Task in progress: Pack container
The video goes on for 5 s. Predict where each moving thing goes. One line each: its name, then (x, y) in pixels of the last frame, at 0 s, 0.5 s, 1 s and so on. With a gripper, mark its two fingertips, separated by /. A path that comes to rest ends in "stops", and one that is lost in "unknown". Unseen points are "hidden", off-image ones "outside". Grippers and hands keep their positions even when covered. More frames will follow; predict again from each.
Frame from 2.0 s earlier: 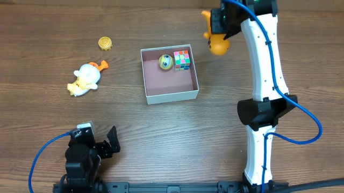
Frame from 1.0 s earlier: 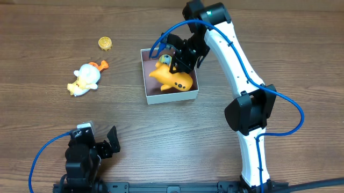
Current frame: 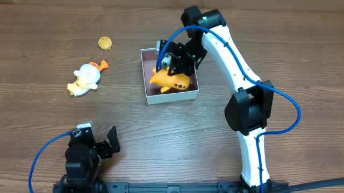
robot's left gripper: (88, 132)/(114, 128) (88, 132)/(114, 128) (88, 132)/(114, 128) (88, 132)/(114, 128) (88, 132)/(114, 128) (88, 132)/(114, 128) (88, 132)/(114, 128) (88, 131)/(114, 127) (78, 110)/(108, 108) (94, 86)/(121, 82) (84, 50)/(111, 48)
robot's right gripper: (170, 74)/(170, 74) (171, 74)/(171, 74) (173, 79)/(173, 79) (173, 85)/(173, 80) (172, 85)/(172, 78) (158, 64)/(164, 50) (228, 34)/(255, 38) (231, 35)/(258, 41) stops

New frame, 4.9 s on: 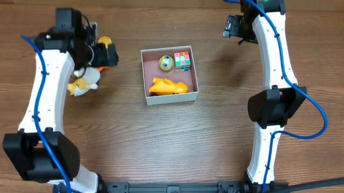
robot's left gripper: (92, 63)/(118, 60) (76, 31)/(103, 32) (88, 46)/(112, 45) (96, 48)/(118, 47) (97, 40)/(116, 39) (100, 42)/(114, 42) (101, 43)/(112, 43) (97, 27)/(109, 27) (141, 41)/(153, 47) (150, 49)/(161, 55) (151, 58)/(161, 64)

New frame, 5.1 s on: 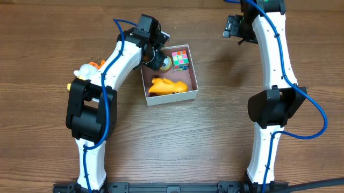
orange rubber animal toy: (168, 86) (166, 86) (163, 84) stops
white box with pink interior: (169, 75) (167, 74) (164, 73) stops
robot's left gripper: (151, 58)/(161, 64) (148, 56)/(162, 65) (146, 55)/(163, 65) (152, 47)/(170, 59) (147, 46)/(167, 58) (138, 43)/(159, 55) (99, 39)/(128, 49) (78, 64)/(106, 67) (72, 63)/(98, 65) (85, 71)/(98, 72) (90, 74)/(93, 74)

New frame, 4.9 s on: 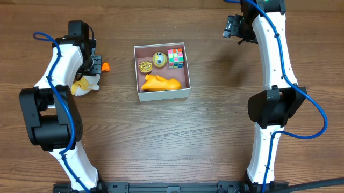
white and yellow plush duck: (88, 79) (85, 67) (120, 34) (151, 49) (165, 61) (165, 66) (165, 69) (166, 73) stops
robot's left gripper: (90, 72)/(93, 72) (87, 57)/(91, 57) (122, 27)/(125, 27) (163, 34)/(165, 35) (175, 53)/(176, 54) (171, 60)/(173, 61) (172, 67)/(173, 68) (171, 68)/(182, 77) (171, 69)/(184, 80) (171, 64)/(184, 75) (170, 59)/(183, 71)

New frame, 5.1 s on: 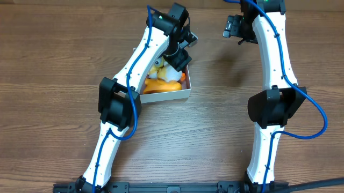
robot's left gripper: (171, 55)/(184, 68) (151, 32)/(170, 44) (120, 29)/(147, 38) (119, 29)/(146, 39) (94, 7)/(133, 13) (81, 69)/(115, 77) (93, 110)/(122, 116) (92, 114)/(120, 118) stops
robot's right gripper: (231, 35)/(258, 41) (231, 35)/(258, 41) (231, 35)/(258, 41) (231, 35)/(258, 41) (231, 35)/(258, 41) (231, 35)/(258, 41) (231, 35)/(258, 41) (231, 35)/(258, 41) (231, 35)/(258, 41) (232, 35)/(258, 41) (274, 47)/(311, 60)

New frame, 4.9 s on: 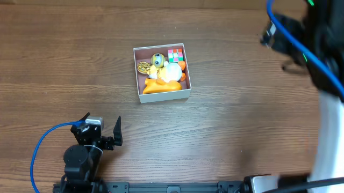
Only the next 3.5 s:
robot's right gripper: (269, 28)/(306, 41) (282, 77)/(314, 90) (251, 100)/(277, 104) (248, 103)/(273, 106) (241, 106)/(265, 110) (239, 108)/(267, 109) stops

